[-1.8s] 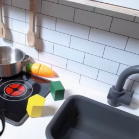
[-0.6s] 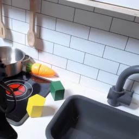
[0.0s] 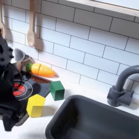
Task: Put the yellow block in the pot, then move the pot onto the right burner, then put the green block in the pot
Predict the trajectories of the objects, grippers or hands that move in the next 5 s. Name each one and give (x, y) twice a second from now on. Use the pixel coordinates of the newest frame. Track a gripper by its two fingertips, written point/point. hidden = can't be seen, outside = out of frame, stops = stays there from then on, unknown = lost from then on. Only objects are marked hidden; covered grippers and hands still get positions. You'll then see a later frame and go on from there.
gripper: outside/(11, 127) (2, 99)/(21, 108) (12, 93)/(29, 102) (13, 93)/(29, 102) (14, 91)/(30, 100) (26, 84)/(40, 92) (41, 85)/(54, 94) (42, 90)/(55, 100) (32, 100)/(48, 110) (29, 98)/(44, 108) (32, 101)/(46, 110)

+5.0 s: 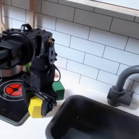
yellow block: (37, 106) (38, 107) (39, 108) (40, 108) (40, 106) (34, 95) (26, 85) (16, 76) (5, 67) (4, 57) (4, 51)
gripper: (32, 101)/(46, 110) (33, 103)/(47, 113) (32, 108)/(46, 117) (33, 111)/(41, 116) (33, 108)/(42, 113) (32, 100)/(41, 105) (19, 86)/(28, 91) (9, 75)/(18, 78) outside/(7, 73) outside/(5, 63) outside/(6, 54)

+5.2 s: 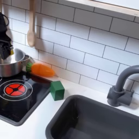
yellow block: (4, 50) (0, 54) (2, 59) (3, 64) (3, 65) (3, 65) (3, 65) (3, 66) (1, 67) (3, 68) (11, 70)
steel pot: (6, 61) (6, 61) (6, 61) (6, 61) (6, 61) (6, 61) (6, 61) (5, 62) (3, 63) (5, 64) (12, 66)
toy carrot: (41, 70) (41, 70) (41, 70) (41, 70) (41, 70) (41, 70) (41, 70) (41, 70) (41, 70) (41, 70) (46, 72)
gripper: outside/(5, 54) outside outside outside/(1, 57) outside/(4, 55) outside/(11, 55) (2, 63)/(10, 67) (8, 67)/(11, 68) (12, 68)/(12, 68) (15, 69)/(15, 69) (22, 72)/(23, 72)

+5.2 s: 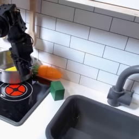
yellow block: (14, 71) (17, 75) (17, 78) (18, 81) (18, 83) (18, 84) stops
steel pot: (14, 67) (17, 71) (17, 74) (18, 76) (18, 79) (18, 80) stops
gripper: (25, 73)/(26, 73) (28, 76)/(29, 76) (30, 80)/(30, 80) (31, 83)/(32, 83) (30, 85)/(31, 86) (29, 84)/(32, 85) (28, 72)/(39, 79) (43, 67)/(54, 75) (51, 74)/(65, 81) (50, 79)/(66, 85) (47, 81)/(63, 86)

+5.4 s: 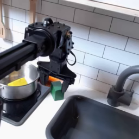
gripper: (48, 81)/(64, 87) (48, 80)/(64, 85) (54, 77)/(70, 80) (53, 84)/(70, 86) (53, 85)/(70, 87) (54, 87)/(71, 89) (53, 88)/(70, 89) (52, 89)/(69, 89) (47, 91)/(64, 91) (47, 93)/(64, 92) (52, 92)/(61, 92)

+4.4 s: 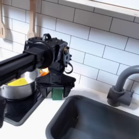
green block: (57, 91) (56, 91) (57, 87) (57, 75) (58, 63) (37, 65) (23, 67) (23, 70) (22, 73) (22, 77) (22, 77)
gripper: (47, 93)/(63, 92) (51, 92)/(62, 92) (54, 87)/(63, 88) (61, 72)/(70, 73) (54, 61)/(64, 62) (34, 64)/(45, 64) (20, 66)/(31, 65) (11, 67)/(21, 67) (12, 75)/(22, 74) (14, 73)/(32, 72) (19, 60)/(38, 63)

